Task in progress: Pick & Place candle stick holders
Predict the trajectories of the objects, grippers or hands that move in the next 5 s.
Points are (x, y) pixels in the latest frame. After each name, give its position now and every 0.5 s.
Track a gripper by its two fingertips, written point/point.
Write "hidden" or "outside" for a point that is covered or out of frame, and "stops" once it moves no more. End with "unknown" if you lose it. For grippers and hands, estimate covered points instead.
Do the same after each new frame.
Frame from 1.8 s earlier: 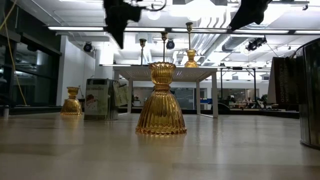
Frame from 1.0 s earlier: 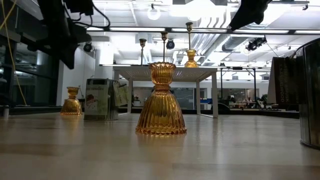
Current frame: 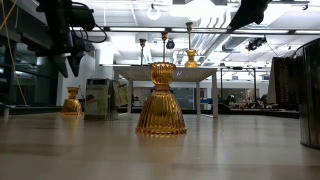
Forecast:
robot's left gripper: (67, 76)/(76, 76) (61, 77)/(70, 77) (57, 81)/(66, 81) (54, 90)/(65, 89) (61, 82)/(72, 79) (60, 81)/(71, 78) (55, 88)/(68, 89) (59, 98)/(73, 98) (62, 101)/(75, 101) (68, 96)/(81, 96) (70, 97)/(83, 98)

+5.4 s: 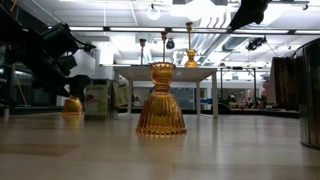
amber ribbed glass candlestick holder: (73, 101) (73, 101) (73, 101) (82, 91) (92, 68) (101, 48) (118, 49) (135, 51) (151, 52) (162, 54) (163, 56)
robot's left gripper: (70, 95)/(84, 96) (71, 93)/(83, 94) (74, 93)/(80, 94) (81, 86)/(87, 87) (87, 60)/(94, 61) (99, 40)/(105, 39) (119, 39)/(125, 38) (135, 44)/(141, 42) (150, 46)/(156, 44) (161, 48)/(167, 47) (163, 52)/(169, 52)

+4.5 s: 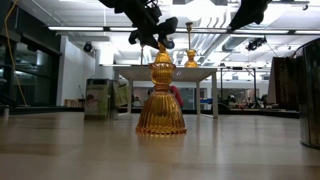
robot's left gripper: (161, 48)/(167, 47) (163, 52)/(169, 52) (160, 54)/(167, 54) (162, 55)/(168, 54) (161, 57)/(167, 56) (161, 58)/(167, 57) (160, 58)/(167, 57) (160, 58)/(167, 57) (161, 58)/(167, 57) (159, 58)/(168, 57) (157, 58)/(171, 57)

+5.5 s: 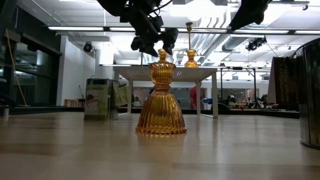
amber ribbed glass candlestick holder: (162, 99) (162, 99) (162, 99) (162, 99) (162, 99) (162, 99) (162, 99) (162, 99) (162, 99) (165, 99) (171, 99)
robot's left gripper: (157, 56)/(171, 54) (159, 54)/(173, 51) (163, 36)/(176, 34) (158, 38)/(165, 36) (153, 36)/(155, 34) (130, 35)/(132, 34) (113, 51)/(112, 49) (104, 102)/(94, 103) (112, 122)/(97, 129) (145, 102)/(145, 102) (164, 98)/(164, 95)
robot's right gripper: (231, 27)/(232, 30) (231, 27)/(232, 30) (232, 27)/(233, 30) (234, 29)/(235, 32) (235, 29)/(236, 32) (237, 27)/(237, 31) (238, 27)/(237, 31) (239, 26)/(237, 30) (240, 27)/(239, 31) (240, 27)/(239, 32) (242, 29)/(241, 33)

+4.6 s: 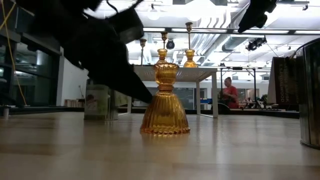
amber ribbed glass candlestick holder: (166, 99) (173, 99) (173, 99) (173, 99) (173, 99) (173, 99) (174, 98) (162, 68) (145, 35) (138, 38) (136, 50)
robot's left gripper: (151, 102)/(150, 101) (167, 95)/(166, 91) (183, 86)/(189, 78) (184, 87)/(189, 80) (187, 87)/(191, 79) (195, 92)/(202, 88) (195, 94)/(198, 91) (182, 64)/(187, 62) (145, 27)/(152, 26) (141, 36)/(147, 37) (138, 49)/(143, 49)

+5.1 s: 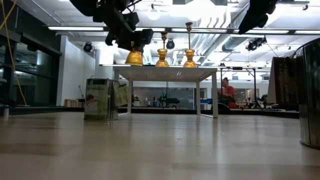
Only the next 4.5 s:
amber ribbed glass candlestick holder: (135, 52) (136, 55) (138, 58) stops
robot's left gripper: (137, 51)/(143, 51) (140, 57)/(146, 58) (139, 58)/(145, 58) (138, 60)/(144, 60) (140, 60)/(146, 60) (139, 61)/(145, 60) (139, 61)/(144, 61) (139, 61)/(144, 61) (139, 61)/(144, 61) (139, 62)/(147, 61)

